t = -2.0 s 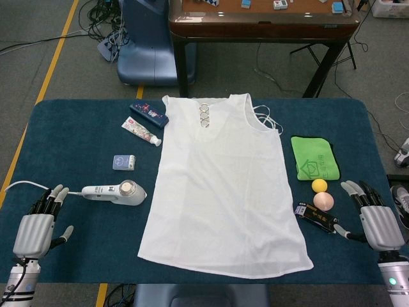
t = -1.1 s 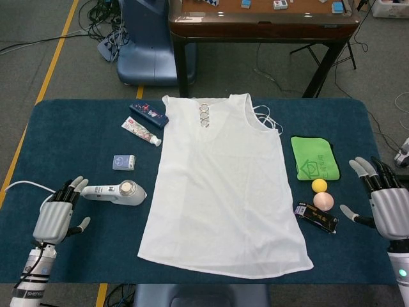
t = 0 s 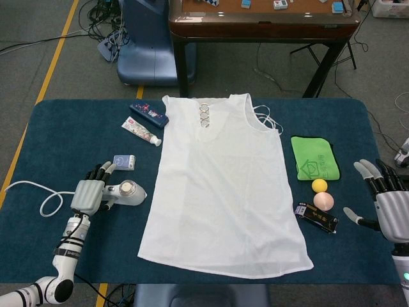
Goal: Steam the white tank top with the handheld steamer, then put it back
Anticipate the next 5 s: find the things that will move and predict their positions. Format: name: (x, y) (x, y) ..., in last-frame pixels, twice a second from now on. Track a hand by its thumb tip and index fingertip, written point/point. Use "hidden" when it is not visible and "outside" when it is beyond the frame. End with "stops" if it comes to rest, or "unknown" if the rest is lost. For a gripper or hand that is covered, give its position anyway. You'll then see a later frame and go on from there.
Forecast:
white handheld steamer: (118, 193) (118, 188) (119, 185) (121, 183) (125, 181) (127, 183) (127, 183) (123, 178) (134, 181) (164, 191) (178, 192)
left robot hand: (114, 199)/(115, 164) (113, 191)/(114, 162) (114, 189)/(114, 161) (115, 187)/(115, 161) (119, 185)/(119, 164) (121, 186)/(123, 170) (120, 186)/(121, 171) (115, 182)/(114, 165) (123, 184)/(123, 167) (152, 191)/(154, 175) (168, 191)/(169, 176)
right robot hand: (344, 209)/(355, 163) (346, 209)/(357, 164) (347, 210)/(359, 166) (349, 212)/(361, 167) (350, 212)/(362, 167) (350, 212)/(362, 167) (348, 213)/(359, 168) (341, 214)/(350, 169) (323, 218)/(324, 176) (295, 223)/(282, 196) (278, 250)/(262, 217)

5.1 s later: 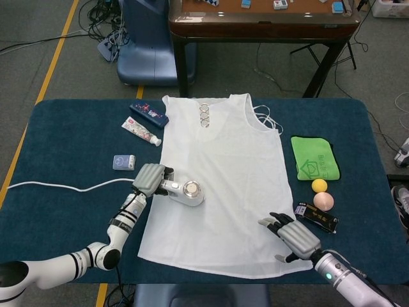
white handheld steamer: (180, 191) (175, 189) (183, 191) (185, 196) (181, 188) (185, 196) (187, 196) (179, 185) (178, 191) (183, 206) (182, 205)
left robot hand: (170, 191)/(171, 176) (166, 189)/(168, 173) (174, 191)/(176, 175) (175, 196)/(178, 180) (172, 190)/(173, 175) (175, 198)/(178, 183) (178, 198)/(180, 183) (171, 188)/(172, 173) (169, 193)/(171, 178) (173, 207)/(177, 192) (172, 206)/(175, 192)
right robot hand: (275, 256)/(259, 221) (275, 262)/(259, 226) (276, 263)/(260, 226) (275, 265)/(259, 228) (275, 262)/(260, 227) (275, 262)/(260, 227) (275, 261)/(261, 227) (275, 261)/(261, 226) (275, 261)/(261, 226) stops

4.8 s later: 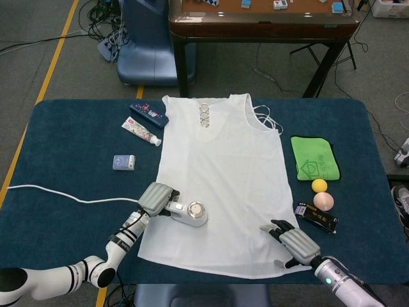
white handheld steamer: (184, 212) (179, 195) (180, 198) (182, 199) (180, 191) (183, 201) (183, 206) (177, 196) (167, 187) (132, 184) (113, 187)
left robot hand: (173, 212)/(178, 198) (169, 197)/(172, 182) (170, 200)/(174, 185) (172, 200)/(175, 185) (171, 193)/(174, 179) (172, 203)/(176, 188) (172, 206)/(177, 192) (166, 197)/(170, 182) (156, 189)/(159, 174) (121, 187)/(122, 171) (104, 191)/(104, 174)
right robot hand: (274, 262)/(260, 227) (268, 258)/(253, 224) (259, 254)/(244, 222) (254, 253)/(239, 222) (254, 254)/(238, 224) (254, 254)/(238, 225) (254, 255)/(239, 226) (254, 256)/(239, 225) (255, 254)/(240, 220) (265, 242)/(251, 203) (282, 227)/(274, 184)

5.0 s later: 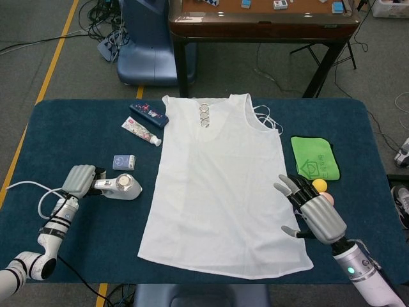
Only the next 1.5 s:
left robot hand: (104, 191)/(104, 174) (101, 197)/(101, 177) (87, 198)/(82, 165) (78, 199)/(71, 158)
right robot hand: (282, 227)/(274, 184) (286, 226)/(279, 182) (304, 220)/(303, 177) (315, 216)/(318, 174)

